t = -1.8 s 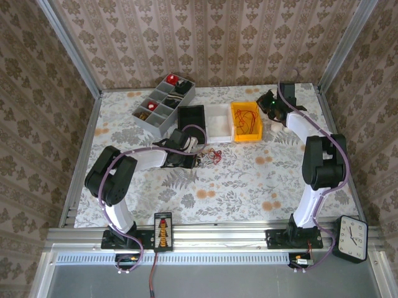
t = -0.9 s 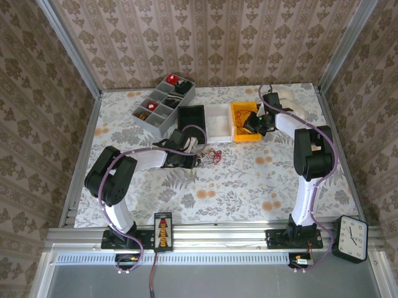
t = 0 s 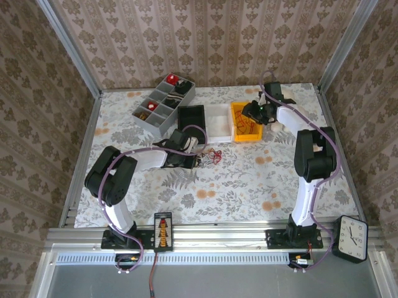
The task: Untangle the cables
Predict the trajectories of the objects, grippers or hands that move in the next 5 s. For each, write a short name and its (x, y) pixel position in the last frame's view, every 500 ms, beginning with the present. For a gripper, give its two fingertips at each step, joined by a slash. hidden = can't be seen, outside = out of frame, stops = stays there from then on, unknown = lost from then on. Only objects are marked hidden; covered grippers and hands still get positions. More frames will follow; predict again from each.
red cable: (214, 156) (214, 156) (215, 157) (216, 158) (215, 158) (213, 157) (211, 156) (208, 158) (205, 159) (217, 156) (238, 156)
black cable: (203, 158) (203, 158) (205, 160) (205, 160) (205, 160) (202, 157) (198, 155) (194, 154) (190, 154) (194, 153) (211, 153)
black cable: (199, 161) (199, 161) (201, 161) (201, 161) (201, 161) (197, 158) (193, 156) (189, 155) (186, 155) (186, 155) (203, 154)
robot's left gripper: (194, 163)/(194, 163) (194, 163)/(194, 163) (196, 163)/(196, 163) (196, 163)/(196, 163) (196, 163)/(196, 163) (193, 162)/(194, 162) (172, 159)/(172, 159) stops
robot's right gripper: (243, 114)/(249, 117) (251, 112)/(259, 115) (215, 153)/(223, 152) (215, 152)/(220, 151) (217, 153)/(219, 153) (244, 151)/(244, 151) (280, 159)/(280, 159) (225, 141)/(231, 143) (196, 160)/(202, 158) (207, 162)/(207, 162) (259, 155)/(259, 155)

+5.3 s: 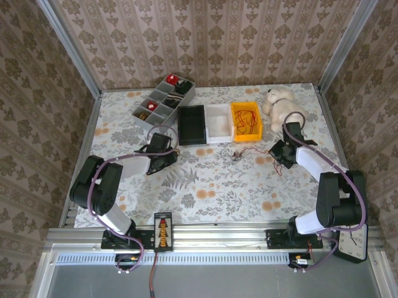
black bin: (192, 125) (192, 125) (192, 125) (192, 125) (192, 125) (192, 125) (192, 125) (193, 125) (194, 125) (224, 140) (231, 145)
white bin: (219, 124) (219, 124) (219, 124) (219, 124) (219, 124) (219, 124) (220, 124) (220, 124) (221, 124) (247, 130) (253, 132)
yellow bin: (246, 122) (246, 122) (246, 122) (246, 122) (246, 122) (246, 122) (247, 122) (247, 121) (248, 121) (270, 118) (276, 119)
white teddy bear: (284, 110) (284, 110) (284, 110) (284, 110) (284, 110) (284, 110) (284, 110) (284, 110) (284, 110) (296, 107) (298, 106)
red cable: (246, 122) (246, 122) (246, 122) (246, 122) (246, 122) (246, 122) (246, 122) (246, 121) (247, 121) (269, 118) (274, 119)
red cable: (259, 157) (256, 152) (252, 154) (248, 155) (249, 155) (251, 155) (253, 156) (253, 157) (254, 159) (273, 158) (266, 161)
black cable: (233, 154) (229, 151) (229, 151) (228, 150) (222, 151) (215, 152) (214, 153) (214, 153) (214, 154) (203, 156) (201, 158)
black cable: (229, 153) (229, 151) (222, 159) (215, 166) (202, 168) (188, 168) (187, 169) (188, 170) (190, 171) (183, 174) (181, 175)
robot's left gripper: (169, 159)/(169, 159) (179, 164)/(183, 164) (216, 153)/(223, 158) (227, 151)/(231, 154) (202, 153)/(202, 153) (180, 156)/(180, 156) (188, 154)/(190, 154) (208, 143)/(217, 147) (216, 154)/(216, 154) (196, 160)/(196, 160) (198, 162)/(198, 162)
robot's right gripper: (276, 156)/(277, 156) (266, 151)/(266, 151) (253, 154)/(253, 154) (250, 155)/(250, 155) (259, 157)/(259, 158) (255, 155)/(263, 160) (253, 140)/(262, 143) (245, 147)/(248, 147) (250, 142)/(251, 142) (282, 134)/(283, 135) (271, 143)/(272, 143)

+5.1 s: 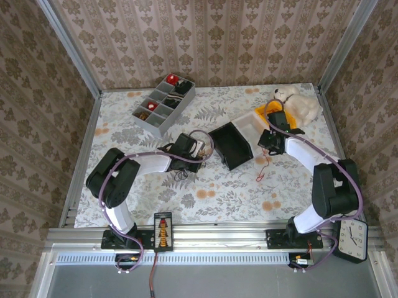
black bin: (231, 146) (214, 135) (209, 132) (205, 130) stops
white bin: (253, 132) (240, 129) (236, 127) (231, 126) stops
yellow bin: (275, 119) (266, 121) (262, 122) (258, 123) stops
red cable: (274, 119) (266, 121) (261, 122) (257, 123) stops
red cable: (264, 162) (238, 160) (243, 144) (248, 128) (255, 116) (258, 119) stops
black cable: (201, 159) (196, 171) (198, 167) (200, 163) stops
robot's left gripper: (199, 164)/(199, 164) (193, 173)/(193, 173) (196, 171)/(196, 171) (200, 158)/(200, 158) (199, 158)/(199, 159) (200, 159)/(200, 159) (200, 159)/(200, 159) (200, 159)/(200, 159) (202, 156)/(202, 156) (198, 161)/(206, 165) (183, 158)/(193, 160)
robot's right gripper: (266, 143)/(267, 143) (236, 139)/(237, 139) (222, 131)/(223, 131) (237, 126)/(237, 126) (264, 83)/(265, 83) (258, 108)/(259, 108) (259, 110)/(259, 110) (254, 111)/(262, 114) (256, 108)/(266, 112) (224, 151)/(233, 151) (206, 160)/(214, 158)

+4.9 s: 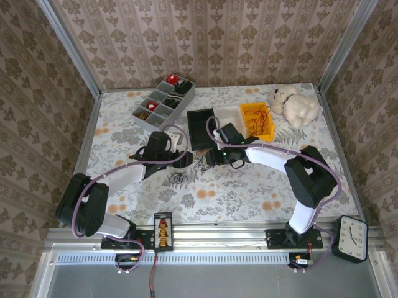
black cable: (201, 164) (203, 164) (203, 164) (200, 163) (199, 163) (199, 163) (205, 163) (215, 159) (244, 160) (251, 161) (255, 80)
robot's left gripper: (182, 156)/(192, 157) (195, 168)/(203, 171) (202, 169)/(202, 169) (192, 168)/(192, 168) (191, 167)/(191, 167) (191, 168)/(191, 168) (182, 168)/(182, 168) (167, 161)/(167, 161) (150, 163)/(152, 162) (162, 160)/(166, 159) (164, 162)/(168, 161)
robot's right gripper: (208, 160)/(217, 159) (205, 164)/(212, 162) (207, 164)/(212, 162) (217, 163)/(217, 163) (220, 164)/(227, 164) (201, 165)/(208, 164) (223, 161)/(223, 161) (256, 163)/(256, 163) (299, 150)/(299, 150) (288, 128)/(289, 128) (283, 50)/(283, 50)

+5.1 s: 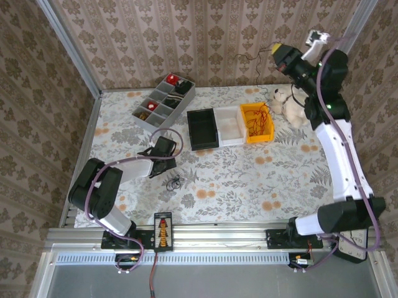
black cable: (256, 64) (245, 73) (235, 82) (235, 81) (231, 115) (228, 125) stops
black cable: (175, 183) (175, 183) (175, 183) (175, 183) (175, 183) (175, 183) (174, 183) (174, 183) (180, 178) (191, 169) (193, 167)
robot's left gripper: (164, 162)/(167, 161) (164, 162)/(167, 161) (164, 162)/(167, 161) (164, 162)/(167, 161) (164, 162)/(167, 161) (164, 162)/(167, 161) (164, 162)/(167, 161) (161, 161)/(166, 158) (156, 168)/(166, 164) (176, 166)/(186, 167) (191, 163)/(196, 164)
robot's right gripper: (275, 47)/(275, 47) (261, 37)/(261, 37) (245, 49)/(246, 49) (248, 41)/(249, 41) (246, 87)/(246, 87) (234, 111)/(237, 112) (219, 128)/(228, 128) (177, 187)/(183, 179) (186, 179)/(186, 179) (201, 173)/(201, 173) (200, 173)/(200, 173)

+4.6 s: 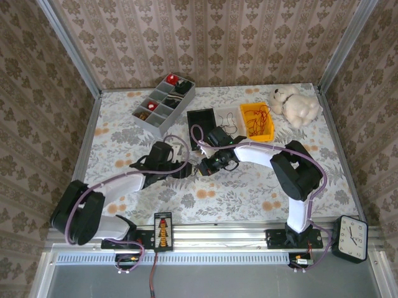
black cable: (193, 168) (193, 167) (193, 166) (193, 166) (193, 166) (195, 166) (195, 166) (194, 165) (199, 163) (215, 158) (249, 143)
robot's left gripper: (179, 166)/(190, 167) (194, 163)/(196, 164) (185, 160)/(185, 160) (186, 162)/(186, 162) (187, 163)/(187, 163) (187, 163)/(187, 163) (187, 164)/(187, 164) (187, 163)/(187, 163) (181, 163)/(181, 163) (179, 163)/(179, 163) (182, 154)/(191, 154)
robot's right gripper: (200, 173)/(200, 173) (200, 173)/(200, 173) (226, 159)/(227, 159) (200, 162)/(206, 160) (191, 173)/(196, 170) (193, 167)/(198, 164) (192, 167)/(197, 164) (192, 172)/(197, 168) (206, 163)/(206, 163) (245, 149)/(245, 149) (234, 126)/(235, 126)

